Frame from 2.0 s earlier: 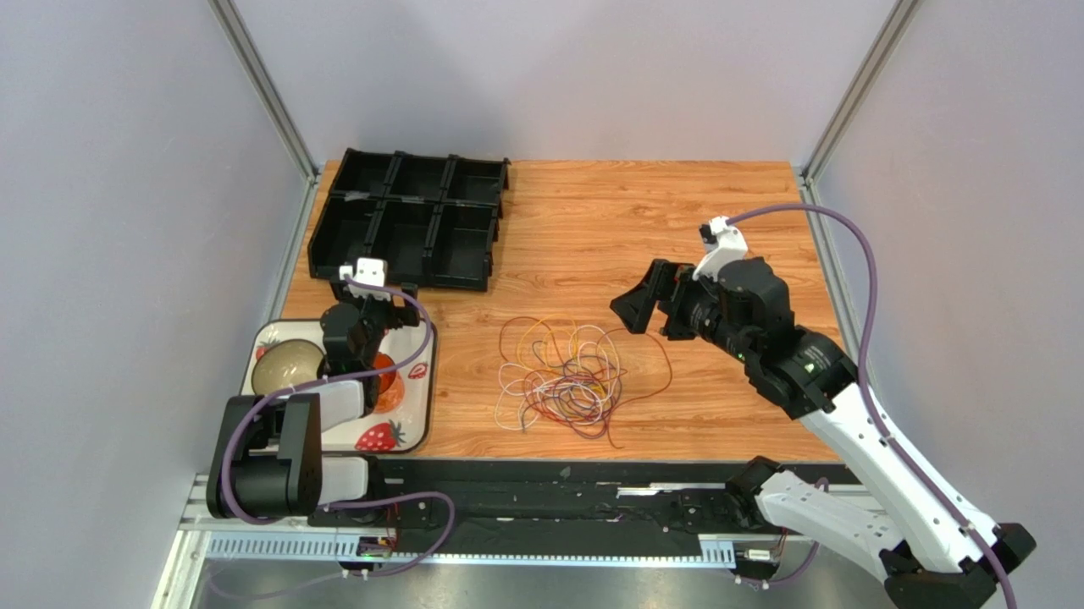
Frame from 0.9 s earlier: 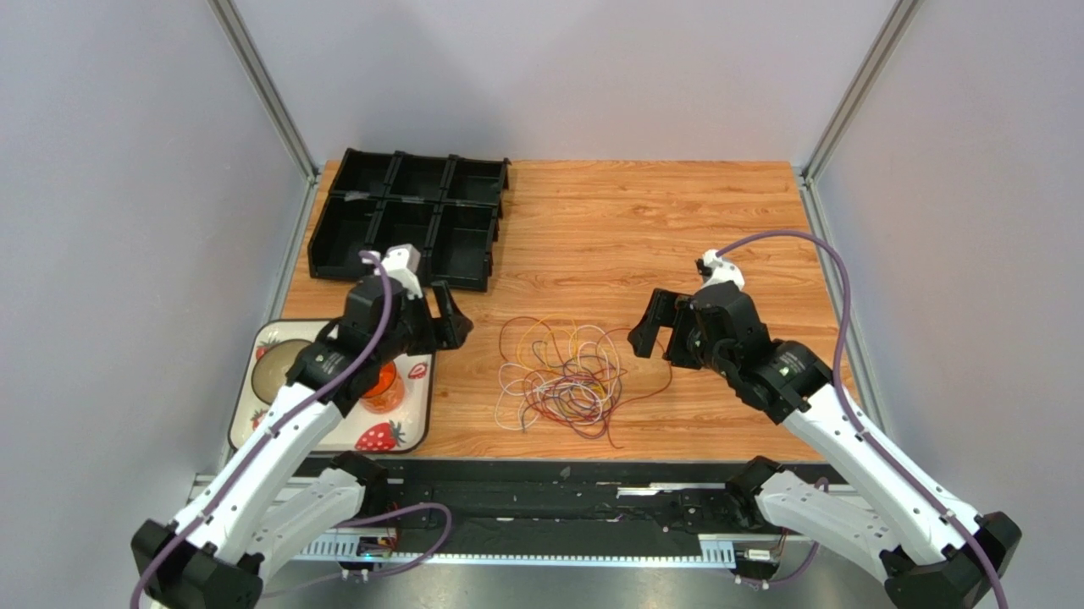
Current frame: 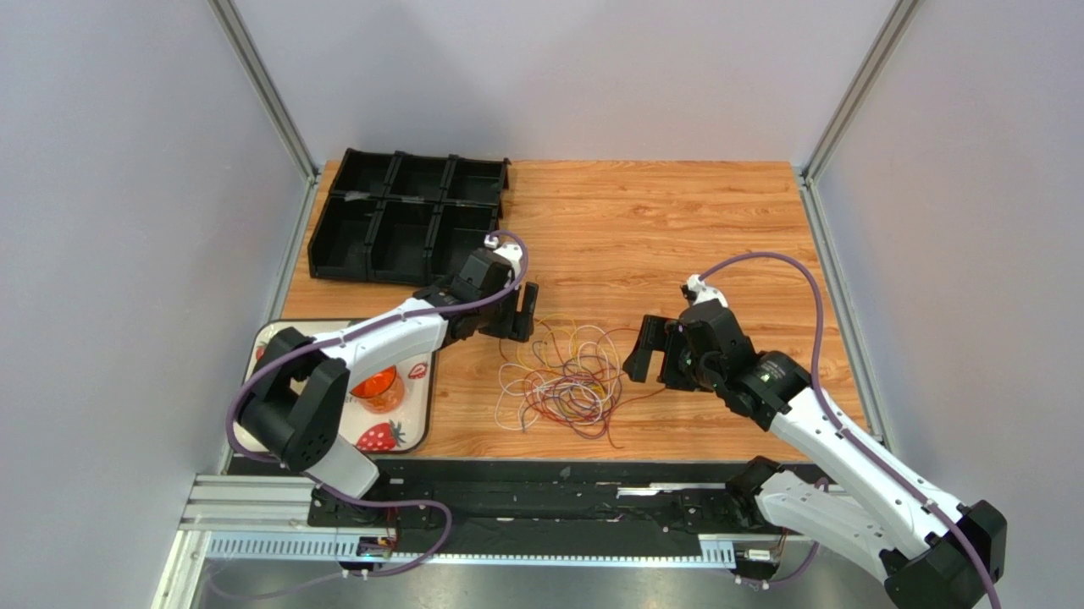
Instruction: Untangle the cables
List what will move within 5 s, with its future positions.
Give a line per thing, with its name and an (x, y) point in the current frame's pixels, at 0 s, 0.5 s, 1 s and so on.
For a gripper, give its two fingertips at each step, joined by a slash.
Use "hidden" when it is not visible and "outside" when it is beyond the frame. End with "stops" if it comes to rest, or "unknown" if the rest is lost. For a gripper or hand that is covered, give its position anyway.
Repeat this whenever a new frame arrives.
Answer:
yellow cable: (567, 360) (567, 360) (567, 360) (567, 360) (567, 360) (567, 346) (563, 292) (553, 197) (550, 191) (578, 232) (605, 292)
red cable: (578, 379) (578, 379) (578, 379) (578, 379) (578, 379) (575, 376) (568, 366) (556, 354) stops
white cable: (561, 382) (561, 382) (561, 382) (561, 382) (561, 382) (558, 380) (550, 369) (535, 350) stops
dark blue cable: (567, 387) (567, 387) (567, 387) (567, 387) (567, 387) (565, 384) (557, 373) (546, 360) stops
robot's left gripper: (499, 323)/(531, 330) (523, 332)/(524, 333) (524, 218)/(525, 218) (509, 319)/(534, 329) (522, 324)/(543, 332) (530, 325)/(530, 325) (507, 142)/(507, 142) (522, 89)/(522, 89) outside (566, 169)/(566, 169) (578, 269)/(578, 269)
robot's right gripper: (625, 367)/(672, 372) (624, 370)/(670, 376) (622, 376)/(667, 381) (628, 379)/(672, 385) (629, 387)/(673, 392) (629, 389)/(674, 395) (624, 386)/(665, 391) (624, 380)/(664, 384) (636, 364)/(675, 368) (662, 354)/(706, 363) (663, 355)/(707, 364)

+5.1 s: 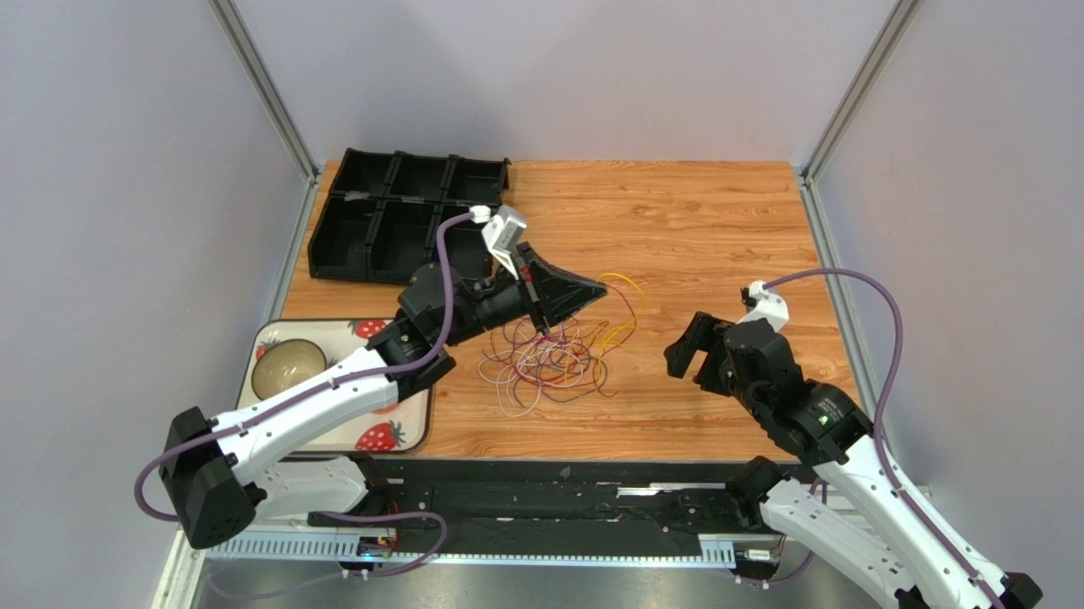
yellow cable: (613, 313) (680, 357) (664, 363) (645, 367) (637, 370) (635, 370) (635, 370) (635, 370) (635, 370) (636, 365) (641, 330)
robot's left gripper: (604, 286)/(604, 286) (695, 325)/(695, 325) (669, 313)/(669, 313) (647, 331)/(647, 331) (641, 332)/(641, 332) (634, 340)/(642, 342) (623, 325)/(643, 330) (585, 311)/(610, 317) (477, 331)/(506, 341) (430, 368)/(460, 378) (419, 366)/(449, 375)
robot's right gripper: (667, 352)/(712, 363) (778, 306)/(822, 341) (749, 328)/(794, 357) (664, 355)/(710, 372) (642, 364)/(690, 379) (637, 361)/(685, 376) (639, 349)/(686, 368) (639, 344)/(685, 365) (630, 348)/(675, 369) (635, 358)/(653, 366) (645, 328)/(646, 328)

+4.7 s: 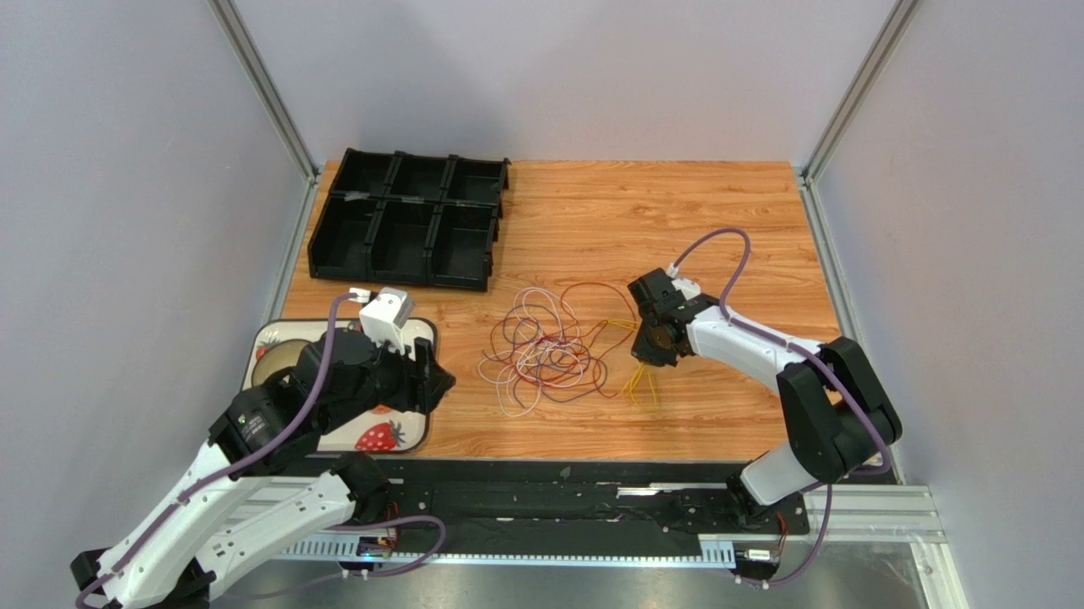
yellow cable: (637, 360) (645, 302) (637, 177) (577, 136) (467, 162) (456, 203) (456, 221) (460, 216) (439, 230) (409, 258) (374, 262)
black compartment bin: (408, 220) (408, 220) (408, 220) (408, 220) (408, 220) (408, 220) (408, 220) (403, 221) (386, 226) (369, 233) (369, 233)
robot's left gripper: (423, 368)/(454, 378) (418, 365)/(448, 374) (413, 363)/(443, 370) (405, 358)/(435, 363) (392, 356)/(421, 359) stops
robot's right gripper: (643, 358)/(644, 359) (654, 283)/(655, 283) (657, 186)/(658, 186) (602, 136)/(603, 136) (491, 150)/(492, 150) (458, 214)/(459, 214) (478, 227)/(479, 227) (501, 216)/(501, 216) (469, 232)/(470, 233) (439, 257)/(440, 257) (392, 259)/(393, 259)

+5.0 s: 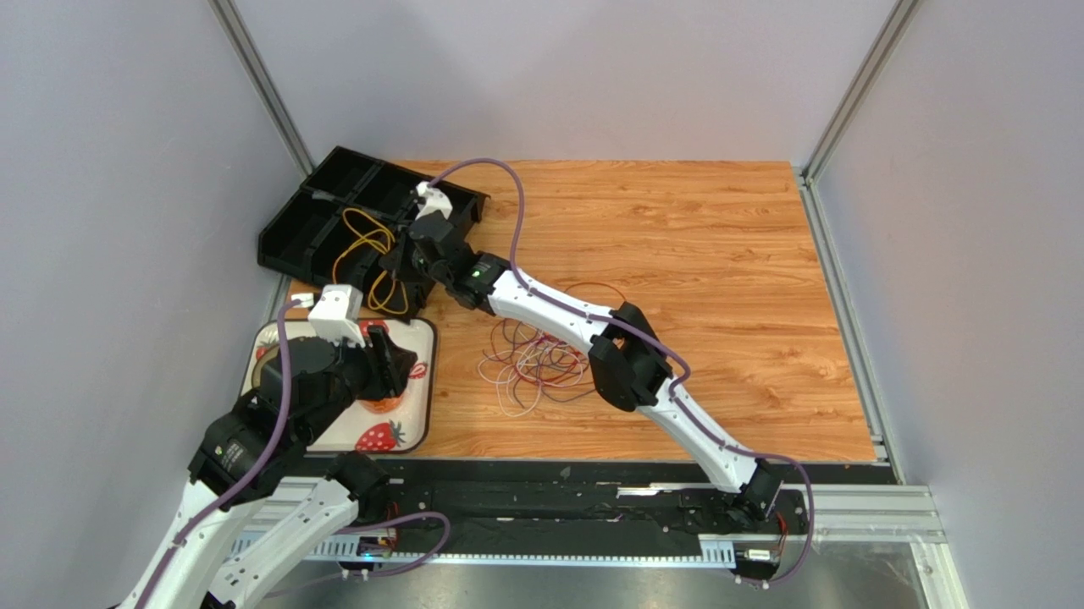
yellow cable: (373, 262) (383, 271) (475, 238) (521, 239) (514, 218) (521, 216) (532, 228) stops
black compartment bin: (369, 233) (369, 233) (425, 231) (463, 234) (469, 235) stops
robot's left gripper: (388, 352)/(415, 354) (388, 352)/(415, 352) (388, 352)/(415, 352) (387, 352)/(414, 352) (386, 352)/(413, 352) (387, 352)/(413, 353) (384, 351)/(410, 351) (382, 351)/(409, 351) (388, 350)/(418, 349) (465, 326)/(492, 327) (440, 269)/(473, 263)
robot's right gripper: (389, 258)/(389, 258) (403, 272)/(404, 272) (501, 235)/(502, 235) (543, 241)/(543, 241) (523, 200)/(524, 200) (547, 216)/(548, 216) (550, 226)/(560, 225) (536, 231)/(562, 228) (573, 233)/(608, 234) (606, 325)/(638, 327) (608, 338)/(640, 339)

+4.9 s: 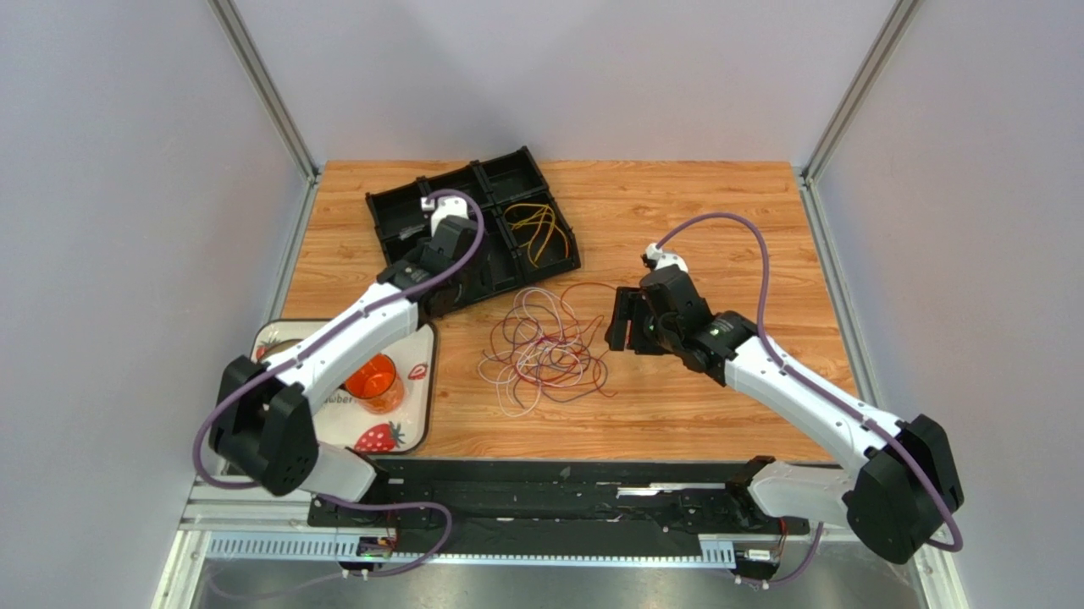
yellow cable: (537, 230) (537, 230) (539, 230) (553, 235) (566, 239) stops
black compartment bin: (473, 235) (473, 235) (474, 233) (490, 229) (503, 225) stops
robot's left gripper: (450, 281)/(483, 277) (438, 267)/(466, 260) (446, 264)/(457, 262) (463, 252)/(474, 251) (467, 249)/(478, 249) (458, 235)/(489, 237) (502, 276)/(533, 284) (509, 305)/(536, 314) (506, 298)/(529, 303) (513, 301)/(527, 304) (521, 307)/(521, 307)
robot's right gripper: (607, 336)/(639, 338) (610, 341)/(642, 340) (612, 347)/(645, 346) (612, 350)/(644, 348) (611, 351)/(643, 350) (613, 353)/(645, 352) (617, 354)/(650, 354) (620, 363)/(652, 364) (618, 367)/(650, 368) stops

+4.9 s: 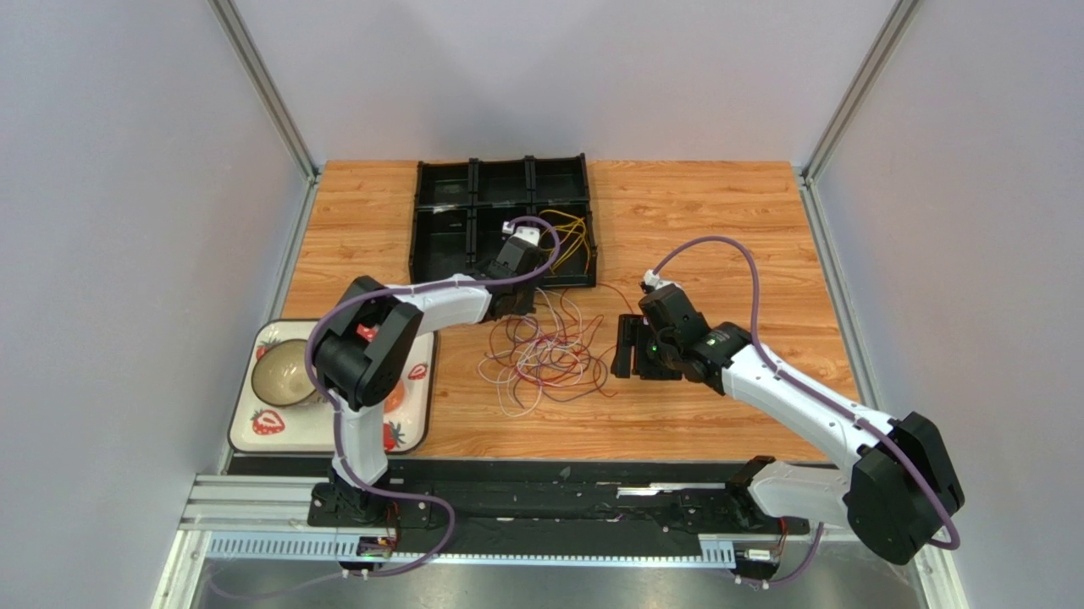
red cable: (561, 348) (577, 384) (578, 384) (578, 384) (578, 384) (578, 384) (576, 380) (570, 354) (563, 351) (557, 359) (557, 359)
white cable: (539, 352) (552, 405) (552, 406) (552, 406) (552, 406) (552, 402) (551, 394) (553, 340) (557, 340) (561, 362) (562, 360)
dark blue cable: (547, 360) (562, 401) (562, 401) (562, 401) (562, 401) (562, 400) (562, 397) (565, 376) (558, 376) (549, 386) (549, 386)
robot's left gripper: (523, 303)/(523, 303) (507, 351)/(530, 355) (503, 328)/(528, 332) (500, 340)/(523, 344) (509, 344)/(526, 348) (519, 337)/(525, 338) (519, 337)/(519, 337) (526, 253)/(526, 253) (538, 237)/(538, 237) (559, 303)/(559, 303) (566, 303)/(566, 303)
robot's right gripper: (613, 369)/(644, 370) (614, 372)/(645, 373) (617, 370)/(647, 371) (619, 378)/(649, 379) (619, 378)/(649, 380) (617, 380)/(647, 381) (615, 382)/(644, 383) (591, 362)/(618, 364) (593, 333)/(620, 328) (599, 328)/(624, 312) (585, 338)/(607, 320)

